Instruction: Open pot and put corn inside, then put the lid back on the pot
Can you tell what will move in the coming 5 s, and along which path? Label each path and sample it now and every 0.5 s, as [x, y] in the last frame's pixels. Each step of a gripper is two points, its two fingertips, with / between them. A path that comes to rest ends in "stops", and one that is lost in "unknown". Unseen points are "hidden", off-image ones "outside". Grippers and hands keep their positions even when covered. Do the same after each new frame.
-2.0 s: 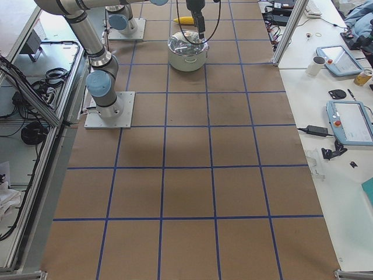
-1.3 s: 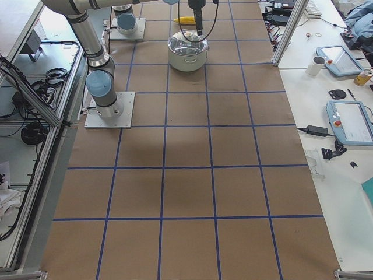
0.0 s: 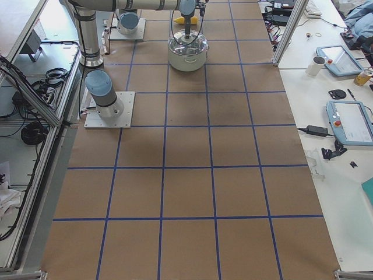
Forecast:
glass pot lid: [188, 43] [188, 43] [188, 43] [188, 42] [188, 42] [191, 39] [197, 49] [203, 66] stops
yellow corn cob: [185, 20] [185, 20] [185, 20] hidden hidden hidden hidden hidden hidden [190, 41] [190, 45]
right gripper: [188, 38]/[188, 34] [188, 40]/[188, 36] [189, 40]/[189, 37] [189, 40]/[189, 36] [190, 39]/[190, 36] [193, 36]/[193, 33] [200, 45]/[200, 42] [207, 63]/[208, 60] stops
left gripper: [187, 21]/[187, 17] [187, 22]/[187, 18] [188, 21]/[188, 18] [188, 16]/[188, 13] [188, 11]/[188, 8] [188, 6]/[188, 3] outside [189, 20]/[189, 17] [190, 33]/[190, 30] [191, 39]/[191, 35] [191, 35]/[191, 31]

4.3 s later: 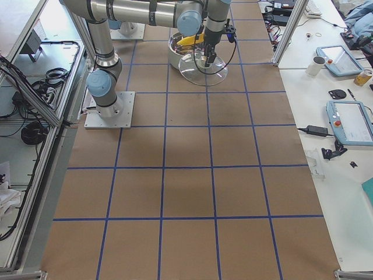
glass pot lid: [203, 68] [202, 67] [202, 67] [201, 65] [197, 54] [190, 42] [184, 32] [185, 35] [188, 38] [189, 40] [189, 40]
yellow corn cob: [191, 40] [190, 43] [190, 47] [189, 50] stops
right gripper: [207, 66]/[209, 62] [207, 65]/[208, 61] [206, 64]/[207, 60] [205, 62]/[207, 59] [201, 52]/[202, 48] [193, 40]/[193, 37] [185, 31]/[186, 28] [187, 33]/[187, 30] [190, 35]/[190, 32] [192, 37]/[192, 34] [191, 38]/[191, 35]
left gripper: [191, 41]/[191, 37] [191, 36]/[191, 33] [190, 32]/[190, 28] [190, 28]/[190, 24] outside outside outside outside outside outside outside

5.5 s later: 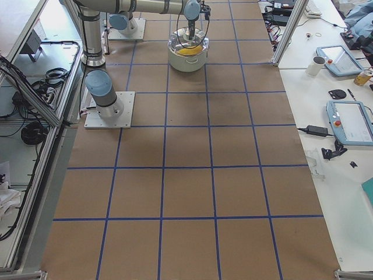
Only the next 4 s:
right gripper: [191, 40]/[191, 36] [191, 40]/[191, 36] [191, 41]/[191, 36] [192, 41]/[193, 35] [197, 40]/[197, 35] [202, 39]/[201, 35] stops

